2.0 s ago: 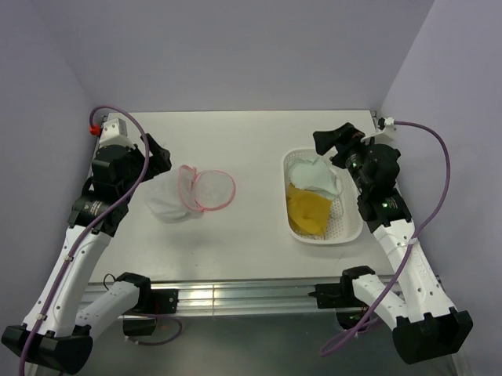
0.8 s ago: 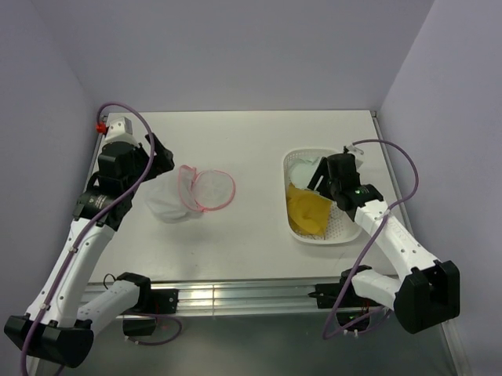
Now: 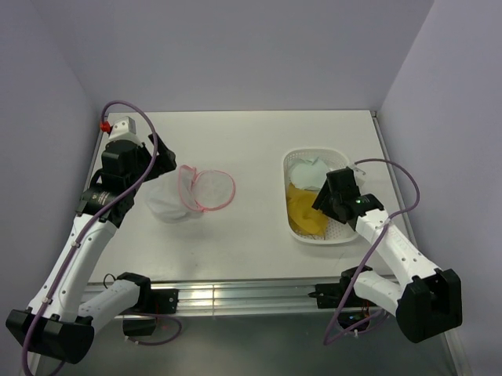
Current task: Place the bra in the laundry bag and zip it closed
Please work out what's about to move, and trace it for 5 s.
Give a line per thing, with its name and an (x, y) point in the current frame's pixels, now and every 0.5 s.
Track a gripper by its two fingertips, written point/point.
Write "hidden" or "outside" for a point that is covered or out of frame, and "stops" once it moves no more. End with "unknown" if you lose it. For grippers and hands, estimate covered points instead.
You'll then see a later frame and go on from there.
yellow bra: (307, 210) (306, 210) (318, 194) (308, 154) (250, 158) (252, 205) (254, 206) (269, 204) (265, 200) (259, 200) (258, 199)
white perforated basket: (322, 196) (322, 196) (322, 196) (322, 196) (322, 196) (321, 196) (333, 194) (345, 192) stops
pale green bra: (314, 177) (314, 177) (314, 177) (314, 177) (314, 177) (314, 177) (323, 175) (331, 174) stops
robot's left gripper: (145, 163)/(173, 154) (145, 163)/(173, 154) (145, 163)/(173, 154) (146, 163)/(173, 154) (153, 168)/(179, 159) (153, 168)/(179, 159) (153, 168)/(179, 159) (153, 168)/(179, 159) (164, 170)/(187, 161) (218, 207)/(228, 204) (225, 202)/(233, 199)
robot's right gripper: (317, 205)/(333, 214) (320, 213)/(320, 213) (333, 184)/(333, 184) (327, 144)/(327, 144) (265, 149)/(265, 149) (283, 203)/(283, 203) (289, 207)/(289, 207) (307, 202)/(307, 202) (291, 185)/(291, 185) (287, 189)/(287, 189) (284, 187)/(284, 187)

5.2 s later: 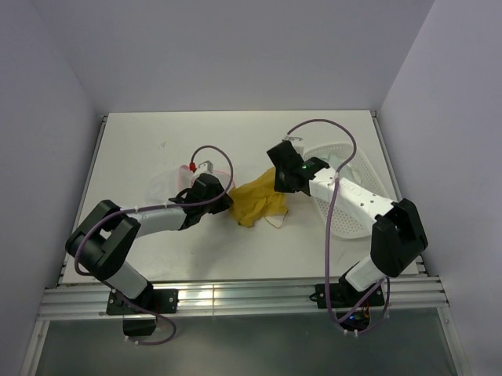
yellow bra: (258, 199) (253, 200) (252, 204) stops
robot's left gripper: (229, 202)/(232, 200) (232, 201)/(232, 201) (233, 202)/(233, 202) (233, 202)/(233, 202) (233, 202)/(233, 202) (229, 204)/(241, 200) (228, 204)/(240, 200) (234, 205)/(237, 204) (238, 205)/(238, 205) stops
robot's right gripper: (282, 187)/(282, 187) (262, 188)/(262, 188) (238, 196)/(247, 196) (248, 188)/(248, 188) (252, 200)/(252, 200) (251, 205)/(251, 205) (249, 203)/(249, 203) (252, 197)/(252, 197) (263, 196)/(279, 200) (251, 203)/(266, 208) (258, 206)/(258, 206)

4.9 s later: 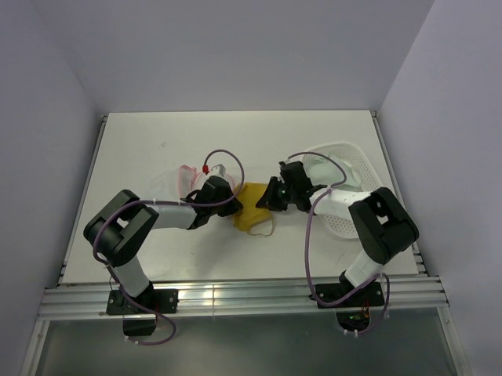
yellow bra: (253, 206) (256, 200) (252, 180) (249, 182) (246, 184) (238, 189) (223, 199) (215, 212) (210, 210) (220, 198) (234, 186)
white mesh laundry bag with pink trim: (188, 194) (188, 194) (188, 194) (188, 194) (189, 195) (195, 198) (208, 205) (208, 213) (206, 208) (219, 194) (235, 183)
robot's left gripper: (241, 206)/(241, 206) (227, 195)/(238, 191) (179, 182)/(195, 178) (167, 185)/(181, 184) (173, 184)/(182, 184) (181, 185)/(181, 185) (194, 186)/(194, 186) (209, 185)/(209, 185) (220, 193)/(220, 193) (215, 198)/(215, 198) (231, 199)/(231, 199)
robot's right gripper: (257, 205)/(259, 206) (263, 200)/(263, 200) (261, 182)/(261, 182) (259, 183)/(259, 183) (256, 186)/(256, 186) (248, 190)/(248, 190) (231, 196)/(231, 196) (219, 207)/(219, 207) (208, 200)/(208, 200) (219, 187)/(219, 187) (233, 180)/(233, 180)

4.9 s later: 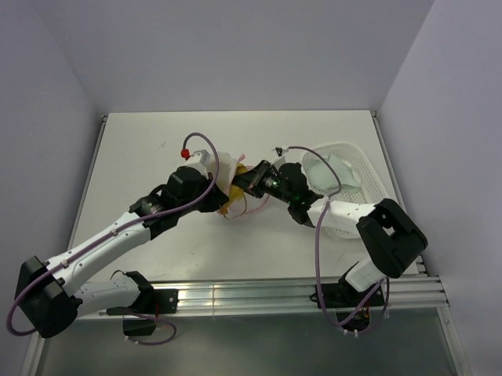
yellow bra: (231, 189) (244, 176) (243, 178) hidden hidden (253, 201) (255, 208) (249, 210) (250, 210) (250, 210) (250, 206)
white mesh laundry bag with pink trim: (234, 184) (242, 179) (239, 186) (239, 187) (247, 185) (258, 198) (263, 207) (262, 211) (263, 214) (263, 215) (257, 210)
robot's left gripper: (227, 198)/(227, 198) (253, 200)/(253, 200) (248, 168)/(248, 168) (255, 180)/(255, 180) (249, 191)/(249, 191) (225, 198)/(225, 198) (226, 213)/(226, 213) (226, 212)/(226, 212) (227, 209)/(227, 209) stops
robot's right gripper: (230, 179)/(230, 179) (241, 174)/(241, 174) (240, 182)/(240, 182) (226, 180)/(226, 180) (235, 171)/(235, 171) (263, 187)/(263, 187) (264, 198)/(273, 198) (259, 186)/(279, 188) (292, 194)/(313, 197) (289, 209)/(306, 212) (284, 201)/(284, 201)

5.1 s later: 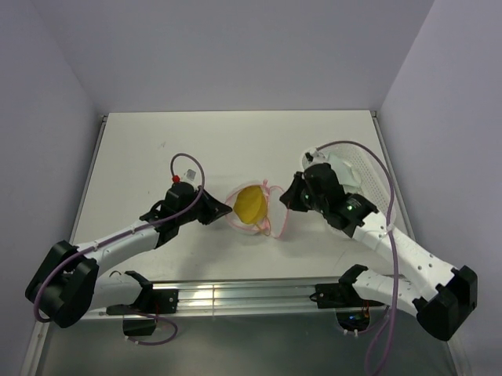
white mesh laundry bag with pink trim: (256, 209) (249, 201) (248, 205) (246, 207) (245, 206) (244, 205) (243, 206) (250, 205) stops
robot's left gripper: (231, 209)/(231, 209) (242, 208)/(242, 208) (243, 207)/(243, 207) (216, 205)/(228, 198) (207, 208)/(217, 201) (212, 208)/(223, 203) (218, 203)/(227, 200) (235, 204)/(237, 203) (230, 204)/(230, 204) (230, 211)/(230, 211) (230, 211)/(230, 211)
robot's right gripper: (282, 198)/(282, 198) (254, 177)/(255, 177) (231, 184)/(245, 183) (220, 185)/(234, 185) (219, 177)/(233, 179) (222, 171)/(237, 173) (235, 168)/(250, 171) (249, 173)/(264, 176) (270, 172)/(284, 177) (271, 190)/(284, 194) (265, 202)/(276, 205)

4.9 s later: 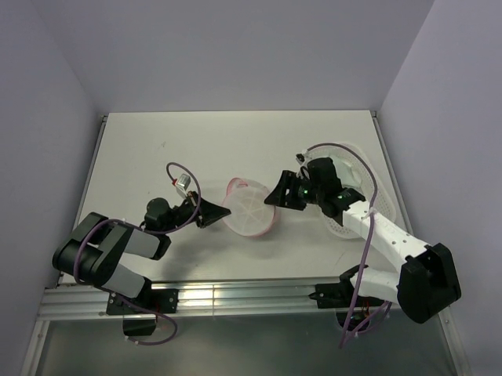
robot's left gripper: (230, 211)/(230, 211) (230, 209)/(230, 209) (228, 207)/(228, 207) (225, 182)/(225, 182) (223, 189)/(223, 189) (229, 192)/(229, 192) (233, 197)/(233, 197) (235, 198)/(235, 198) stops
robot's right gripper: (265, 201)/(277, 203) (262, 204)/(268, 206) (263, 204)/(264, 204) (265, 204)/(267, 204) (265, 206)/(270, 207) (266, 207)/(273, 209) (273, 203)/(281, 205) (270, 202)/(278, 204) (268, 205)/(274, 206) (270, 208)/(277, 210) (269, 211)/(272, 212)

